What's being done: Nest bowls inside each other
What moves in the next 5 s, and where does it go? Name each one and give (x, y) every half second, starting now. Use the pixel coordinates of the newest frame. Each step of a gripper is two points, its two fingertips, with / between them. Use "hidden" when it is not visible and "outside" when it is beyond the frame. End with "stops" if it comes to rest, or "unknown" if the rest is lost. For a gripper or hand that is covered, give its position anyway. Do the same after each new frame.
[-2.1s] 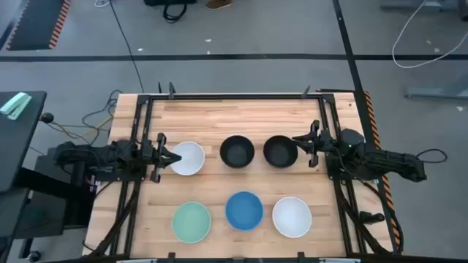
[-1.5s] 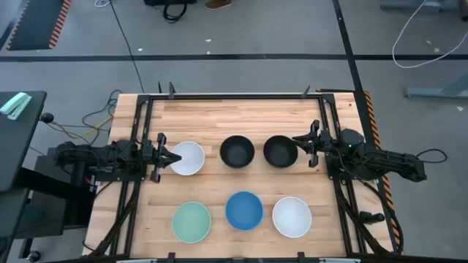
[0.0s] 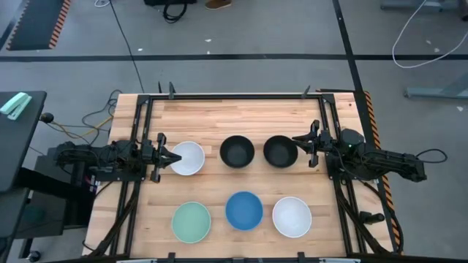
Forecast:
robot's left gripper: (182, 157)/(181, 159) (182, 158)/(182, 159) (182, 158)/(182, 159) (182, 157)/(181, 159) (181, 156)/(180, 158) (179, 154)/(179, 156) (184, 148)/(184, 149) (187, 149)/(187, 151) stops
robot's right gripper: (291, 141)/(292, 138) (292, 141)/(292, 138) (292, 141)/(292, 138) (292, 140)/(292, 138) (294, 137)/(294, 134) (291, 137)/(291, 135) (284, 135)/(285, 133) (290, 141)/(292, 139) (294, 148)/(296, 146) (291, 144)/(293, 142) (288, 139)/(290, 138)

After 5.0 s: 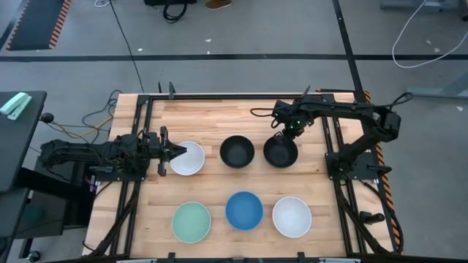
black bowl: (281, 151) (279, 150) (276, 148) (275, 147) (278, 159) (282, 174) (288, 196) (291, 218) (289, 220) (289, 217) (287, 215)
robot's right gripper: (288, 139)/(290, 138) (287, 142)/(289, 140) (285, 142)/(286, 141) (285, 140)/(286, 140) (290, 139)/(290, 139) (289, 152)/(289, 152) (300, 186)/(300, 186) (303, 210)/(303, 210) (303, 209)/(303, 209) (300, 205)/(300, 205) (296, 203)/(297, 202)

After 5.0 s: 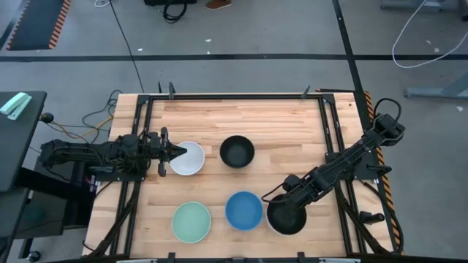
robot's left gripper: (187, 150)/(187, 151) (187, 150)/(187, 151) (188, 151)/(188, 152) (188, 150)/(188, 152) (188, 151)/(188, 152) (186, 146)/(187, 148) (182, 158)/(183, 159) (171, 161)/(172, 162) (176, 147)/(177, 148) (179, 148)/(180, 150) (184, 135)/(186, 138)
robot's right gripper: (296, 203)/(297, 202) (294, 204)/(296, 202) (293, 203)/(295, 201) (295, 199)/(298, 197) (296, 198)/(300, 195) (294, 188)/(298, 185) (288, 176)/(291, 172) (285, 173)/(287, 169) stops

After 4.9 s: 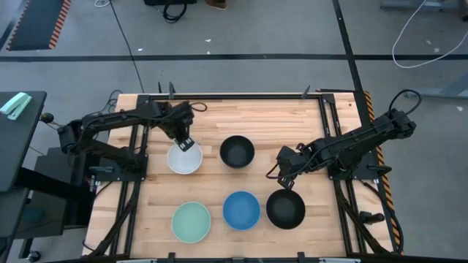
small white bowl: (185, 157) (185, 157) (185, 157) (185, 157) (186, 157) (189, 157) (194, 155) (209, 147) (225, 145) (232, 148) (232, 154)
robot's left gripper: (184, 137)/(186, 140) (180, 138)/(182, 141) (183, 140)/(185, 143) (184, 139)/(186, 142) (185, 141)/(187, 144) (186, 143)/(187, 145) (187, 145)/(187, 145) (205, 134)/(205, 134) (220, 130)/(220, 130) (227, 134)/(227, 135) (227, 142)/(227, 143)

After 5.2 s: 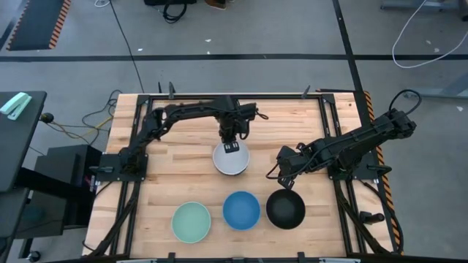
robot's left gripper: (228, 144)/(228, 144) (232, 142)/(232, 142) (234, 143)/(234, 143) (230, 144)/(231, 147) (228, 146)/(229, 150) (224, 175)/(225, 179) (218, 194)/(219, 199) (217, 198)/(219, 202) (220, 185)/(223, 188) (222, 168)/(224, 171) (220, 154)/(222, 157)
robot's right gripper: (283, 171)/(285, 167) (283, 171)/(285, 167) (282, 170)/(285, 166) (282, 170)/(285, 165) (282, 170)/(285, 165) (283, 170)/(284, 166) (281, 178)/(282, 173) (280, 192)/(279, 186) (296, 196)/(293, 190) (304, 206)/(301, 200) (307, 205)/(304, 199)

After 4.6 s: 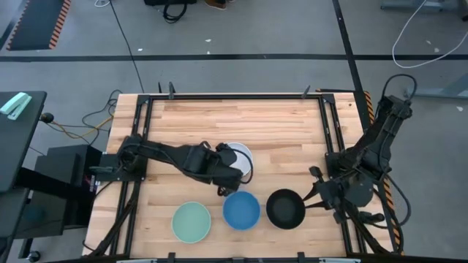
green bowl: (191, 222) (191, 222) (191, 222) (191, 222) (191, 222) (191, 222) (191, 222) (192, 223) (195, 219) (198, 214) (201, 209)
robot's left gripper: (222, 166)/(224, 169) (216, 150)/(218, 153) (196, 156)/(198, 158) (186, 193)/(187, 194) (182, 208)/(183, 208) (180, 205)/(182, 207) (181, 206)/(184, 208) (181, 206)/(183, 208) (183, 204)/(185, 206) (188, 200)/(188, 200) (190, 199)/(190, 200)

